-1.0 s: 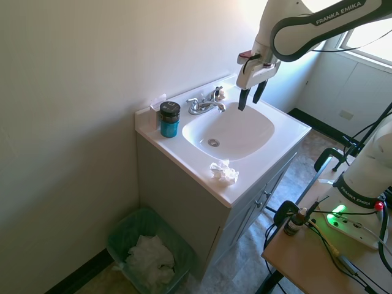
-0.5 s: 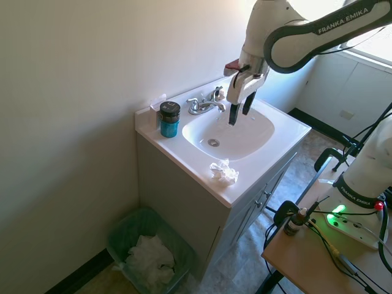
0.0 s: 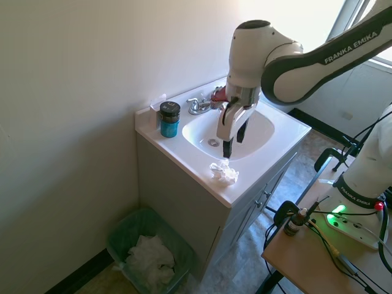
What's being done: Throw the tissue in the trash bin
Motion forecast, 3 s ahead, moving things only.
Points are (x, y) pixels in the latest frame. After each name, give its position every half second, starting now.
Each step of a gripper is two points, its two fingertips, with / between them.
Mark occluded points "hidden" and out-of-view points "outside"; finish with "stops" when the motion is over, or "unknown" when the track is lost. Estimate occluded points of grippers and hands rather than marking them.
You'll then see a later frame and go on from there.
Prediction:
crumpled white tissue: (224, 173) (224, 173) (223, 174) (221, 173) (206, 173) (181, 175) (156, 178)
gripper: (239, 142)/(228, 156) (228, 164)/(217, 179) (224, 168)/(213, 183) (221, 171)/(215, 178) (210, 167)/(208, 168) (167, 167)/(167, 167) (145, 175)/(144, 175)

